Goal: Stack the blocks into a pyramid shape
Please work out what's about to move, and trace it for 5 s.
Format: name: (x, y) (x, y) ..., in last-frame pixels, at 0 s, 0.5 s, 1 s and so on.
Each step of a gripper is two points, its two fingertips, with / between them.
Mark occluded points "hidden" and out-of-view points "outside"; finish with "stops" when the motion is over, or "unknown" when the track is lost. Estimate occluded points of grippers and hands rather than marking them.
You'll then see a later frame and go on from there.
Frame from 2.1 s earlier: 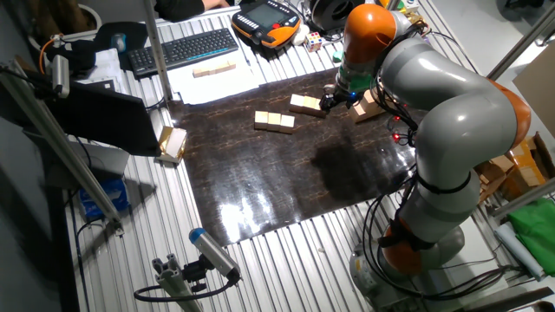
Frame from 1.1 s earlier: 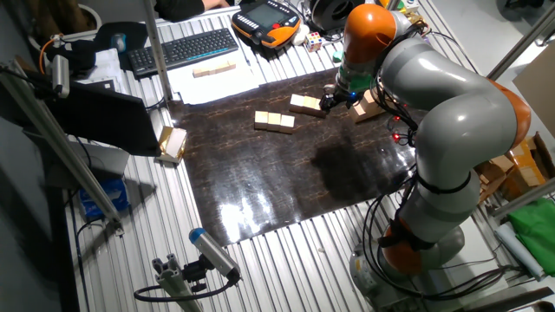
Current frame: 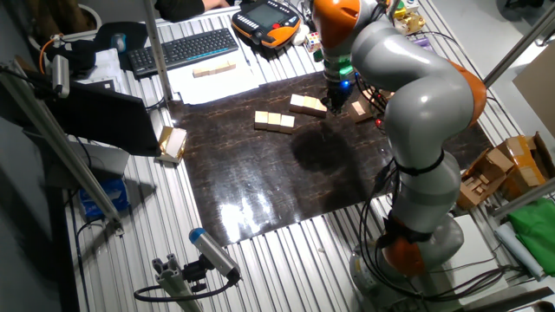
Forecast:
gripper: (335, 113)/(336, 112) (335, 112)/(335, 112) (335, 112)/(335, 112) (335, 112)/(335, 112) (331, 109)/(331, 109) (325, 101)/(325, 101) (318, 91)/(323, 91) (313, 89)/(328, 89) (314, 86)/(331, 88) stops

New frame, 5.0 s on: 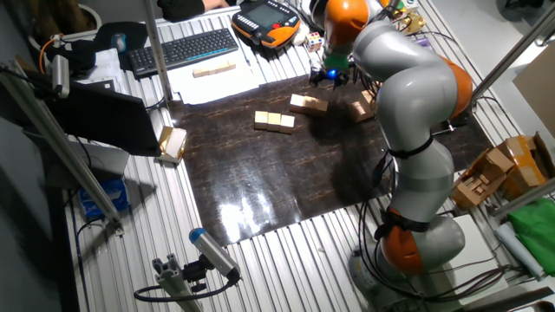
gripper: (314, 86)/(332, 88) (314, 86)/(332, 89) (312, 87)/(331, 90) (310, 89)/(328, 92) (309, 89)/(327, 93) (309, 91)/(327, 94) (309, 95)/(327, 98) (308, 97)/(326, 100) (308, 98)/(327, 101) (308, 101)/(327, 105) (309, 105)/(328, 108)

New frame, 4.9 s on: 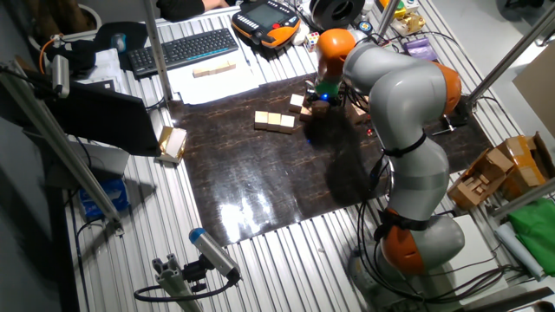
light wooden cube: (319, 110) (320, 112) (323, 113) (329, 114) (331, 119) stops
gripper: (308, 104)/(328, 107) (310, 107)/(327, 110) (315, 109)/(327, 110) (319, 112)/(332, 111) (321, 119)/(333, 116) (324, 122)/(335, 118) (324, 123)/(336, 118) (324, 122)/(336, 118) (324, 121)/(338, 117) (320, 118)/(336, 114) (308, 114)/(327, 113)

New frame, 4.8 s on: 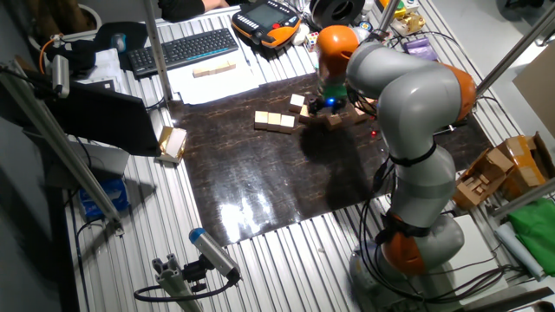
light wooden cube: (306, 114) (306, 114) (306, 114) (306, 114) (306, 114) (307, 114) (309, 115) (312, 119) (312, 122) stops
gripper: (313, 115)/(330, 113) (303, 113)/(323, 113) (297, 110)/(318, 112) (296, 111)/(317, 113) (296, 112)/(316, 115) (299, 114)/(312, 116) (302, 115)/(314, 118) (305, 115)/(316, 120) (306, 115)/(316, 122) (307, 119)/(316, 127) (310, 119)/(318, 129)

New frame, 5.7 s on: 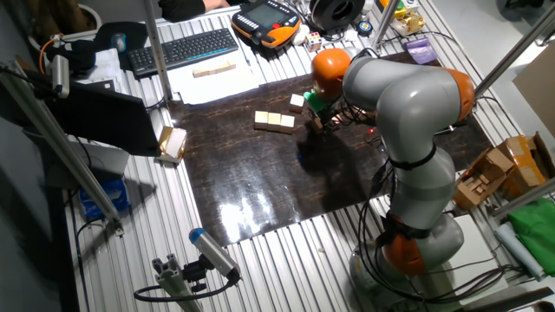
gripper: (314, 119)/(321, 129) (315, 119)/(322, 129) (315, 118)/(323, 130) (316, 119)/(323, 129) (317, 119)/(324, 129) (316, 118)/(324, 130) (313, 113)/(325, 130) (305, 107)/(320, 122) (301, 97)/(318, 111) stops

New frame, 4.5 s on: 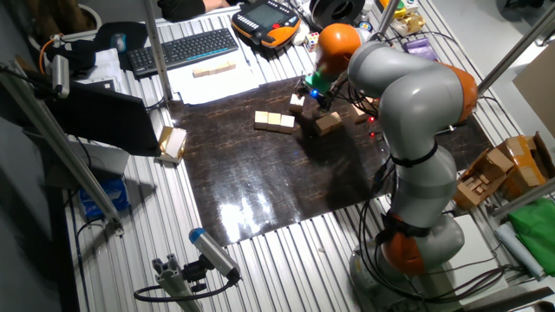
light wooden cube: (297, 103) (297, 103) (297, 103) (297, 103) (297, 103) (297, 103) (297, 104) (298, 104) (299, 104) (304, 105) (308, 107)
gripper: (299, 97)/(317, 109) (298, 99)/(318, 107) (293, 101)/(314, 106) (293, 100)/(313, 105) (293, 101)/(314, 104) (290, 99)/(310, 103) (285, 99)/(306, 103) (287, 101)/(304, 104) (289, 102)/(302, 105) (297, 102)/(309, 106) (300, 106)/(312, 111)

